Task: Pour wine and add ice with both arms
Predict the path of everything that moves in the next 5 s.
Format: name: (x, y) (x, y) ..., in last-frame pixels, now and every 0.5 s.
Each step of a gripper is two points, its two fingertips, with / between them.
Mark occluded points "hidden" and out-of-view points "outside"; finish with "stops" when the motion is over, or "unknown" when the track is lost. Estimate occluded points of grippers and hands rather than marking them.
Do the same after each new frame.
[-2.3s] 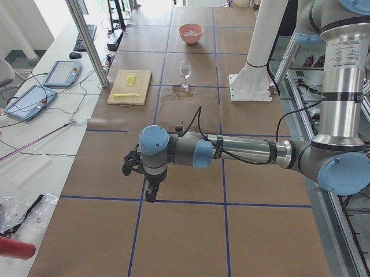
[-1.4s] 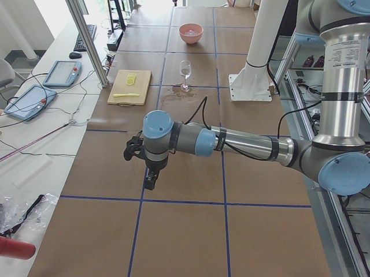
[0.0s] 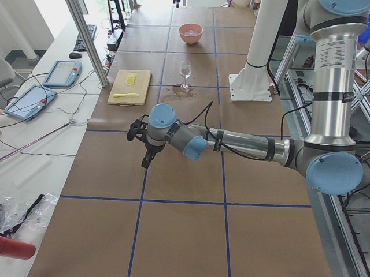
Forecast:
robot's left gripper: (148, 164)/(157, 148) (171, 147)/(177, 132) (188, 140)/(191, 125) (204, 143)/(203, 129) (198, 145)/(196, 132) (191, 145)/(190, 131) (190, 143)/(190, 130) (187, 142)/(187, 129) (185, 142)/(185, 131) (183, 144)/(183, 133) (180, 143)/(180, 133)

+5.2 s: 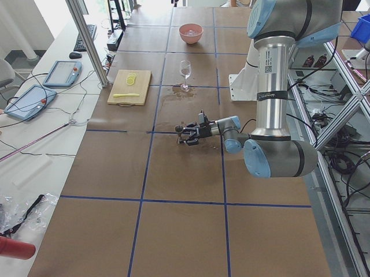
steel jigger: (179, 134) (179, 134) (179, 134) (179, 134) (179, 128) (178, 108) (178, 88) (181, 72) (182, 70) (185, 72) (186, 70)
robot's left gripper: (179, 142)/(179, 132) (178, 142)/(178, 133) (178, 141)/(178, 133) (177, 139)/(177, 134) (176, 133)/(176, 131) (174, 115)/(175, 112) (175, 90)/(176, 87) (178, 74)/(179, 72) (178, 72)/(180, 71) (183, 74)/(185, 74) (183, 74)/(186, 74)

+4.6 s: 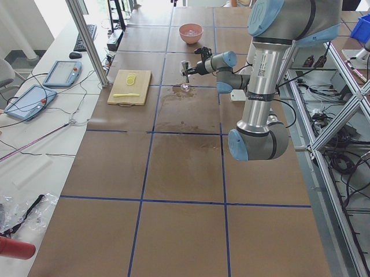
steel jigger: (186, 72) (186, 70) (185, 68) (185, 66) (185, 65) (185, 64) (184, 63) (183, 63) (181, 67) (180, 72) (180, 79)
robot's left gripper: (183, 75)/(186, 74) (183, 73)/(185, 73) (182, 71)/(185, 72) (182, 70)/(184, 71) (182, 70)/(184, 71) (182, 69)/(184, 71) (182, 68)/(184, 70) (180, 67)/(183, 69) (177, 69)/(180, 71) (177, 75)/(179, 75) (177, 82)/(179, 81)

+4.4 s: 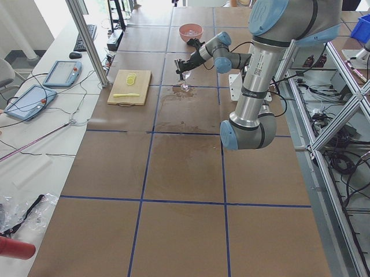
steel jigger: (180, 70) (180, 77) (180, 86) (179, 100) (179, 113) (181, 121) (182, 128) (184, 133) (186, 136) (187, 138) (188, 138)
robot's left gripper: (177, 73)/(179, 73) (177, 80)/(179, 79) (178, 88)/(179, 87) (179, 99)/(179, 97) (177, 117)/(178, 115) (179, 134)/(180, 131) (183, 134)/(184, 132) (182, 137)/(182, 134) (183, 140)/(183, 137) (185, 141)/(185, 138) (187, 141)/(187, 138)

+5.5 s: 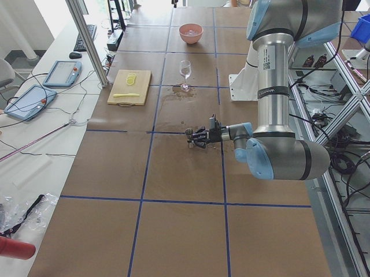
robot's left gripper: (187, 141)/(188, 138) (188, 142)/(188, 137) (189, 144)/(190, 137) (193, 148)/(195, 136) (195, 148)/(198, 136) (201, 151)/(205, 139) (205, 155)/(210, 144) (201, 165)/(208, 155) (189, 172)/(199, 164) (176, 181)/(187, 169) (168, 173)/(176, 157)
robot's right gripper: (176, 9)/(174, 6) (176, 9)/(174, 6) (176, 9)/(174, 6) (176, 9)/(174, 6) (176, 9)/(174, 6) (176, 9)/(174, 6) (176, 9)/(174, 6) (176, 9)/(174, 6) (176, 9)/(174, 6) (176, 11)/(174, 7) (183, 19)/(182, 15)

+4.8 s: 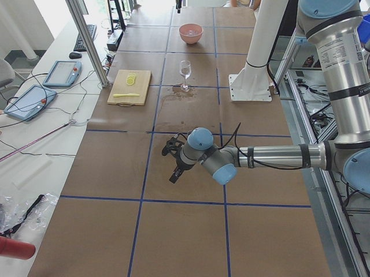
clear ice cube: hidden hidden hidden hidden hidden hidden hidden hidden (186, 26) (190, 41) (194, 54)
robot's left gripper: (172, 180)/(182, 165) (161, 162)/(165, 144) (159, 157)/(161, 139) (159, 155)/(160, 137) (158, 154)/(160, 136) (159, 155)/(160, 137) (159, 155)/(160, 137) (158, 155)/(160, 137) (158, 153)/(161, 135) stops
robot's right gripper: (180, 15)/(178, 11) (186, 23)/(185, 18) (192, 28)/(192, 23) (193, 32)/(193, 27) (193, 33)/(193, 29) (192, 35)/(192, 31) (192, 36)/(192, 33) (191, 31)/(191, 30) (183, 23)/(184, 23) (185, 39)/(186, 39) (196, 57)/(197, 57)

